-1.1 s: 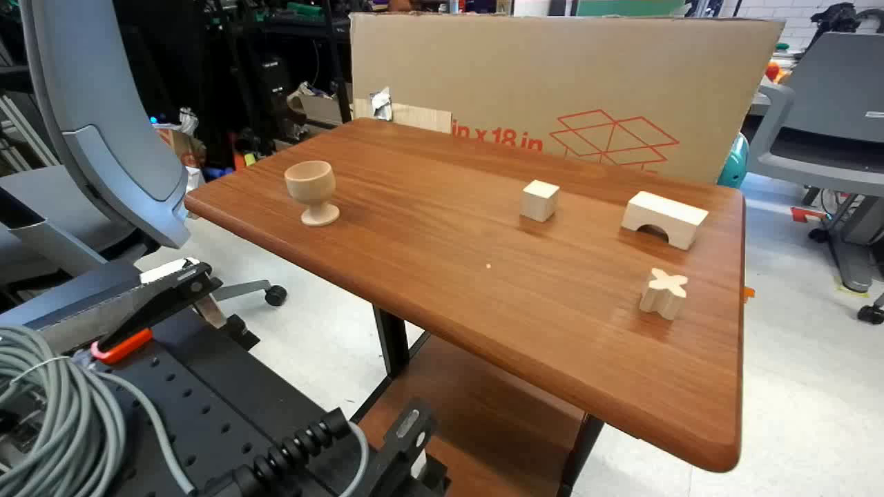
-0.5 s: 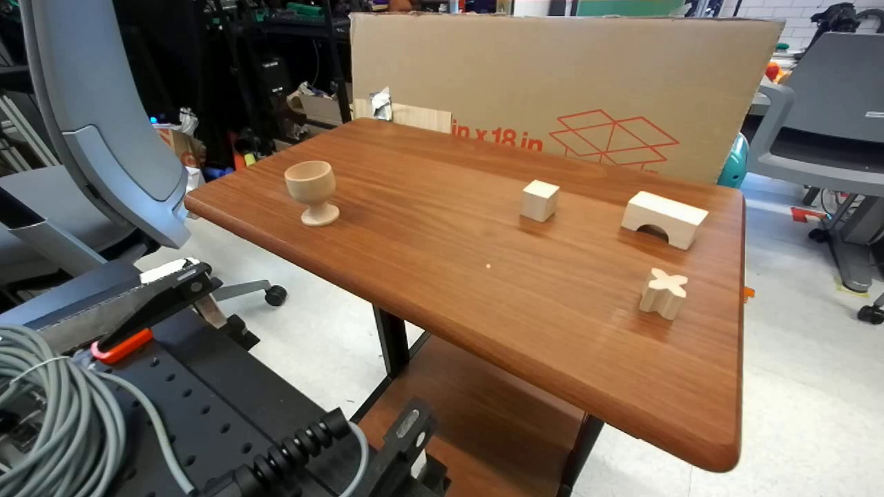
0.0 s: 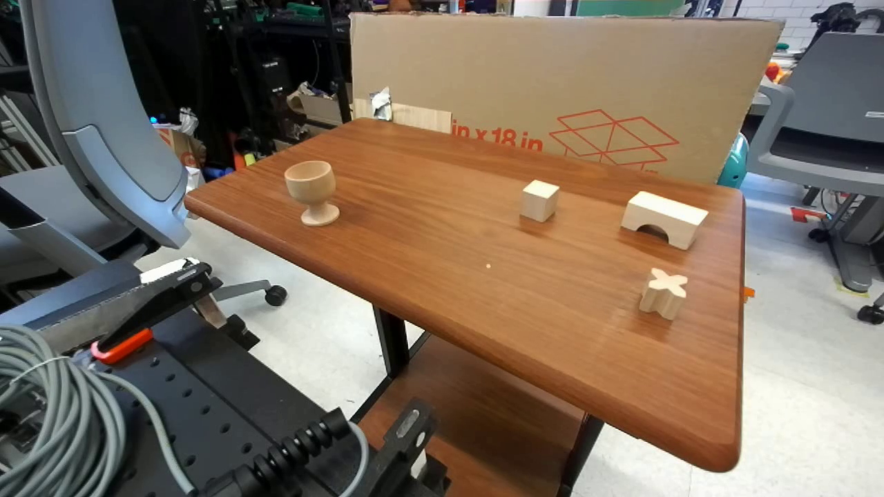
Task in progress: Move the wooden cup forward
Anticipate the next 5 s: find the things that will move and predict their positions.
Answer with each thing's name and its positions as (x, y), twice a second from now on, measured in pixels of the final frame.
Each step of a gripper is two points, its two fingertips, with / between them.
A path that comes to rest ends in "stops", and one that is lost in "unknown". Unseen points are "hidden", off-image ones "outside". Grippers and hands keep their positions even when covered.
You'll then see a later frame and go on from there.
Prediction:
gripper: outside outside outside outside outside outside/(205, 3) (293, 82)/(227, 72) (289, 156)/(234, 135) (293, 188)/(241, 165) (309, 194)/(257, 172) (315, 188)/(280, 177)

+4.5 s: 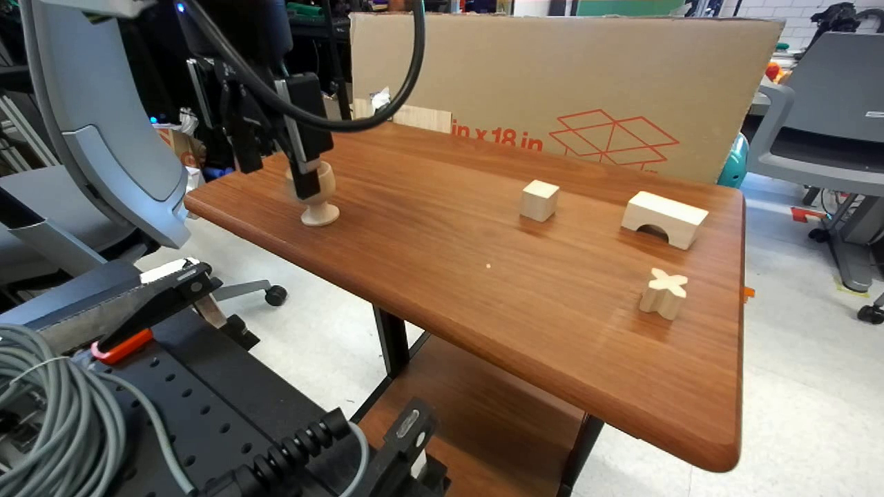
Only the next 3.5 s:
wooden cup: (312, 192) (314, 177) (315, 163) (345, 128) (374, 94) (381, 111) (388, 128) (392, 139)
gripper: (308, 194)/(256, 172) (315, 189)/(278, 177) (322, 162)/(291, 154) (346, 81)/(316, 77) (383, 93)/(354, 88) (392, 123)/(365, 116) (396, 139)/(370, 131) (401, 125)/(359, 112)

